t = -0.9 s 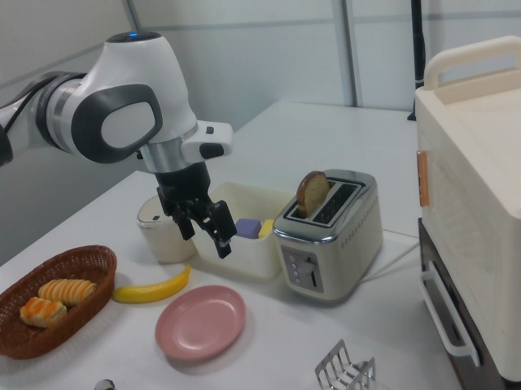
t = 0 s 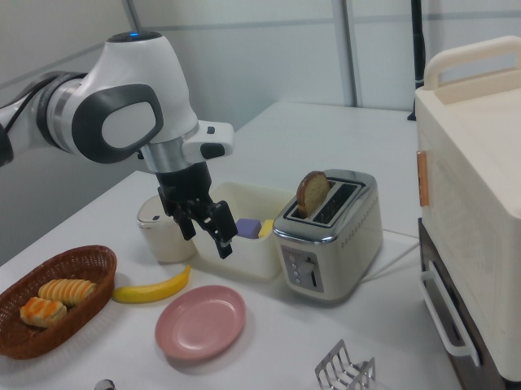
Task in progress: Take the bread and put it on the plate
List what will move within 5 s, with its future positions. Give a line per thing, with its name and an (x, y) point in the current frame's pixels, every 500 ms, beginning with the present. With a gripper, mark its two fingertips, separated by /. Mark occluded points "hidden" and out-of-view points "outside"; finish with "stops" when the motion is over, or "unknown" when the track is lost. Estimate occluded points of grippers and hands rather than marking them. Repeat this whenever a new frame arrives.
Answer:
gripper: (227, 255)/(194, 238) (228, 255)/(195, 239) (228, 256)/(195, 240) (229, 257)/(195, 241) (246, 241)/(212, 227) (276, 188)/(242, 178) (297, 183)/(264, 175) (310, 185)/(281, 179) (315, 196)/(289, 191) (311, 188)/(303, 187) (309, 179)/(306, 179)

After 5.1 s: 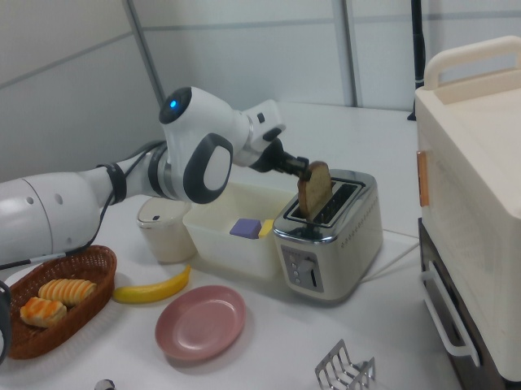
slice of toast bread: (316, 198) (306, 168) (286, 164) (244, 217) (202, 270) (181, 297) (179, 300) (178, 298) (193, 303) (202, 316) (204, 324)
gripper: (309, 176)/(306, 176) (293, 116)/(291, 116) (281, 146)/(278, 146) (218, 204)/(215, 203) (203, 255)/(201, 253) (196, 277)/(193, 275) (193, 282)/(190, 280) (194, 272)/(191, 270) (201, 280)/(186, 266) (216, 265)/(188, 241) (229, 252)/(198, 238)

